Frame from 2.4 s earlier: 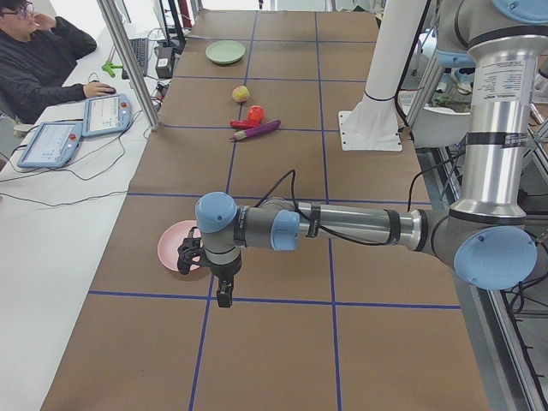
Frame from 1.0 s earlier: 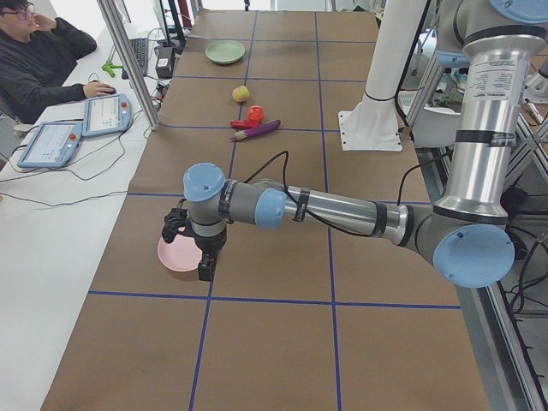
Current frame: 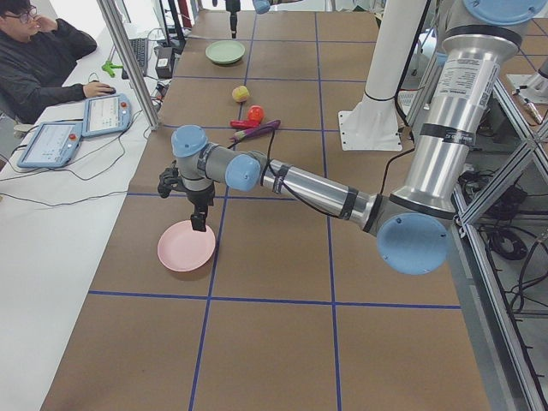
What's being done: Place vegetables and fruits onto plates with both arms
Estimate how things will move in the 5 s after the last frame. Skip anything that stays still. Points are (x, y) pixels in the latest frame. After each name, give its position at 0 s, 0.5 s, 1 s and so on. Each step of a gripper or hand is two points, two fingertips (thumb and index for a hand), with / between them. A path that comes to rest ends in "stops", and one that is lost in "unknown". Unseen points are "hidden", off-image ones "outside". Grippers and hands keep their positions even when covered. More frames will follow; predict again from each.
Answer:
robot's left gripper: (204, 224)/(210, 201) (223, 176)/(222, 157) (241, 149)/(236, 133) (243, 142)/(237, 127) (242, 142)/(237, 127) (243, 141)/(237, 127) (243, 141)/(237, 127) (242, 141)/(237, 126) (242, 141)/(237, 126) (242, 140)/(237, 125) (247, 137)/(241, 122)
robot's right gripper: (232, 43)/(233, 38) (227, 59)/(230, 53) (229, 72)/(233, 65) (229, 88)/(236, 80) (233, 97)/(241, 88) (234, 96)/(241, 87) (233, 92)/(241, 82) (236, 97)/(243, 87) (237, 99)/(244, 88) (237, 99)/(243, 90) (231, 90)/(238, 82)

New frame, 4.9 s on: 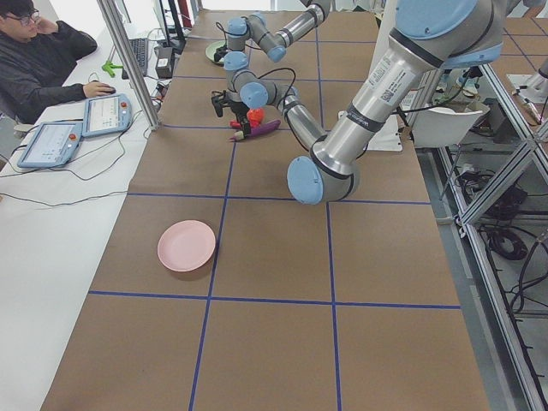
purple eggplant: (257, 130) (257, 130) (257, 130) (257, 130) (257, 130) (257, 130) (257, 130) (255, 130) (236, 140) (215, 151) (194, 162)
yellow peach: hidden hidden hidden (217, 39) (217, 31) (220, 33) (224, 36) (228, 41) stops
robot's left gripper: (246, 138)/(239, 123) (251, 132)/(244, 119) (245, 135)/(240, 124) (243, 137)/(238, 126) (244, 139)/(239, 128) (246, 139)/(241, 129) (246, 137)/(243, 130) (244, 135)/(243, 132) (232, 133)/(229, 129) (213, 136)/(211, 132) (179, 161)/(178, 157)
robot's right gripper: (233, 93)/(239, 85) (223, 73)/(229, 66) (217, 55)/(222, 48) (215, 43)/(218, 35) (215, 36)/(217, 27) (218, 38)/(219, 29) (222, 41)/(223, 33) (228, 47)/(229, 38) (231, 49)/(232, 39) (228, 47)/(229, 36) (223, 50)/(227, 42)

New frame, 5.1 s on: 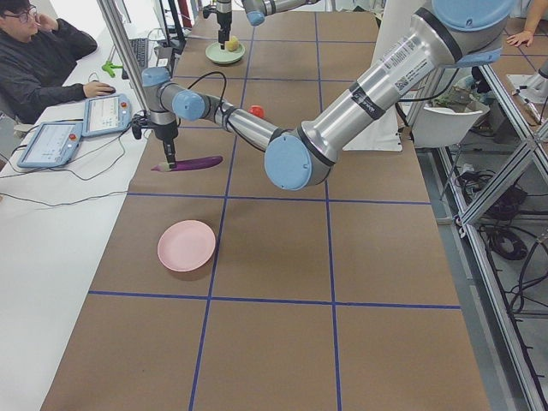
purple eggplant: (190, 164) (186, 186) (182, 208) (177, 231) (177, 240) (177, 249) stops
robot's left gripper: (173, 168)/(173, 164) (149, 207)/(150, 202) (149, 227)/(150, 223) (157, 233)/(159, 228) (160, 240)/(163, 236) (149, 239)/(157, 225) (149, 231)/(157, 214) (152, 221)/(158, 203) stops
robot's right gripper: (223, 51)/(227, 43) (230, 63)/(235, 55) (236, 77)/(243, 68) (240, 80)/(247, 70) (242, 81)/(248, 71) (248, 88)/(253, 78) (252, 98)/(256, 88) (253, 106)/(257, 97) (253, 114)/(256, 105) stops

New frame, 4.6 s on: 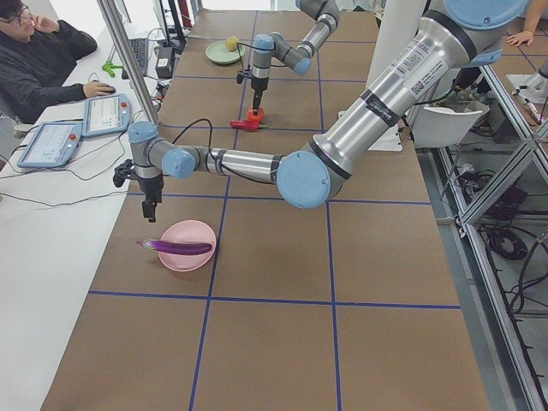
red chili pepper: (246, 125) (246, 125) (246, 125) (246, 125) (246, 125) (246, 125) (246, 125) (246, 125) (244, 123) (241, 120) (227, 119)
round red fruit: (255, 114) (254, 112) (252, 111) (248, 103) (241, 87) hidden hidden (232, 49) stops
robot's left gripper: (153, 221)/(159, 204) (153, 222)/(160, 204) (154, 220)/(160, 202) (161, 209)/(165, 192) (195, 164)/(195, 147) (232, 129)/(231, 113) (242, 125)/(243, 109) (244, 129)/(246, 114) (248, 130)/(249, 120) (247, 127)/(248, 121) (232, 121)/(232, 115)
robot's right gripper: (255, 116)/(257, 107) (255, 117)/(257, 108) (254, 118)/(255, 111) (247, 107)/(250, 101) (239, 85)/(241, 78) (235, 69)/(236, 62) (232, 58)/(232, 50) (232, 54)/(232, 46) stops

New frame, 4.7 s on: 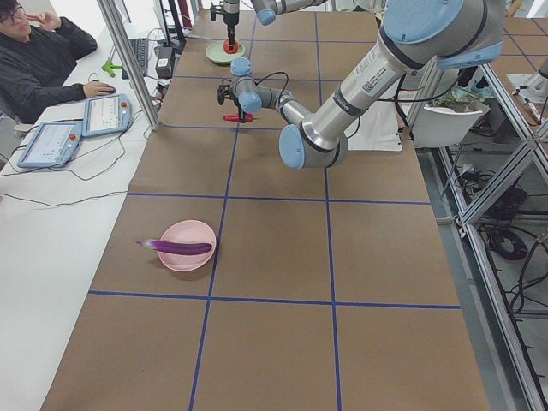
red chili pepper: (239, 118) (215, 119) (193, 143) (171, 180) (165, 205) (168, 221) (175, 230) (185, 233) (187, 235) (189, 236) hidden
robot's left gripper: (242, 123)/(243, 117) (220, 122)/(219, 116) (191, 141)/(192, 134) (170, 184)/(173, 176) (160, 223)/(163, 215) (167, 237)/(170, 229) (180, 236)/(182, 229) (189, 239)/(191, 232) (184, 233)/(191, 215) (183, 239)/(197, 219) (198, 259)/(211, 235)
robot's right gripper: (231, 51)/(230, 43) (228, 54)/(227, 46) (232, 52)/(229, 44) (232, 49)/(229, 39) (229, 50)/(226, 40) (226, 51)/(225, 43) (226, 52)/(226, 45) (224, 53)/(225, 46) (230, 47)/(232, 39) (244, 40)/(245, 32) (254, 31)/(254, 24)

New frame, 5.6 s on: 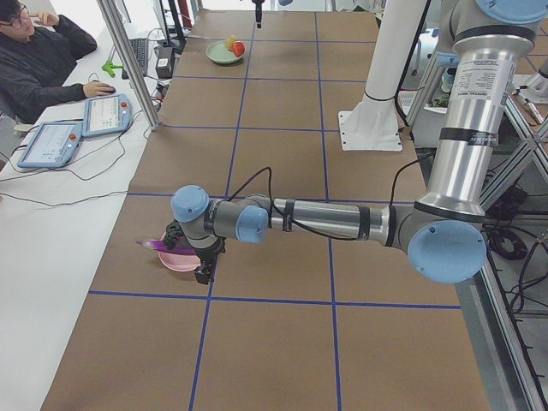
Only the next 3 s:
green plastic tool: (110, 67) (110, 67) (110, 67) (110, 67) (108, 67) (106, 67) (100, 65)
hand on the right: (106, 85)/(116, 89) (97, 70)/(106, 73) (94, 62)/(102, 64) (101, 66)/(109, 68) (101, 65)/(108, 68) (102, 63)/(108, 67) (96, 60)/(102, 64)
robot's left gripper: (211, 280)/(222, 253) (206, 287)/(216, 258) (205, 293)/(216, 263) (217, 307)/(229, 277) (228, 307)/(238, 277) (233, 303)/(243, 273) (235, 300)/(244, 270)
robot's right gripper: (260, 30)/(260, 22) (263, 19)/(263, 13) (270, 10)/(270, 5) (273, 11)/(274, 5) stops

